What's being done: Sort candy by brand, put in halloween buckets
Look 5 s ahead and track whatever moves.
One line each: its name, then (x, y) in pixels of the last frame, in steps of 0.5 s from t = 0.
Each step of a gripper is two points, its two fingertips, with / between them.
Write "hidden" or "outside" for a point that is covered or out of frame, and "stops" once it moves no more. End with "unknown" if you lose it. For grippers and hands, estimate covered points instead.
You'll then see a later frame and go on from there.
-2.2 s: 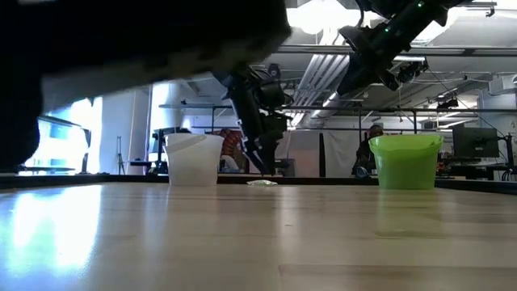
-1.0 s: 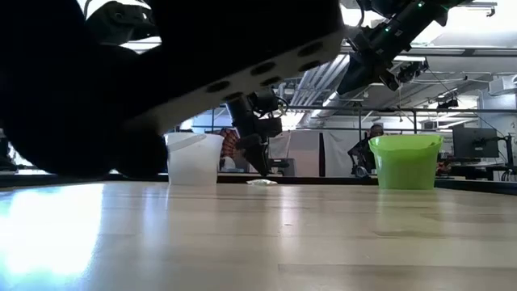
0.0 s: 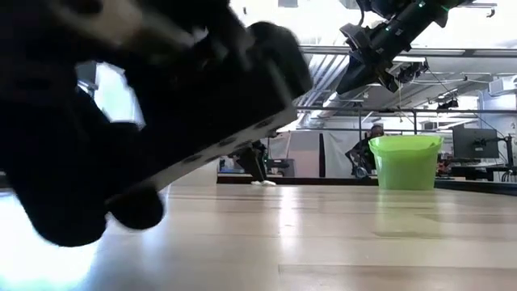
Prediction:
small pale wrapped candy: (263, 183) (265, 180) (273, 158) (263, 125) (239, 108) hidden hidden hidden hidden hidden hidden
green plastic bucket: (406, 162) (406, 162) (406, 162) (406, 162) (406, 162) (406, 162) (406, 162) (406, 162) (403, 162) (395, 162) (386, 162)
robot's left gripper: (265, 179)/(261, 180) (262, 184)/(261, 184) (273, 159)/(273, 159) (270, 117)/(270, 117) (232, 110)/(232, 110) (203, 134)/(203, 134) (199, 147)/(199, 147) (199, 133)/(207, 131) (206, 119)/(212, 117) (207, 117)/(211, 116) (230, 100)/(232, 99)
robot's right gripper: (338, 93)/(338, 93) (338, 93)/(338, 93) (338, 93)/(338, 93) (337, 92)/(337, 92) (339, 94)/(339, 94) (341, 96)/(341, 96) (351, 96)/(351, 96) (379, 129)/(379, 129) (372, 150)/(372, 150) (363, 144)/(363, 144) (351, 123)/(351, 123)

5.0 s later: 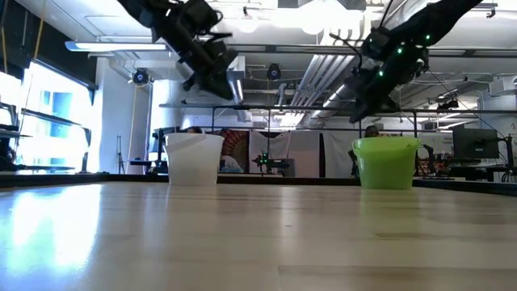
robot's left gripper: (230, 100)/(232, 99) (253, 76)/(253, 76) (232, 50)/(232, 50) (213, 57)/(213, 57) (205, 71)/(205, 71) (176, 80)/(176, 80) (147, 95)/(147, 95) (141, 84)/(141, 84) (143, 97)/(143, 97) stops
robot's right gripper: (351, 123)/(351, 123) (321, 91)/(321, 91) (300, 65)/(300, 65) (320, 69)/(320, 69) (363, 69)/(363, 69) (389, 84)/(389, 84) (400, 88)/(400, 88) (394, 86)/(394, 86) (391, 93)/(391, 93) (390, 98)/(390, 98) (390, 98)/(390, 98)

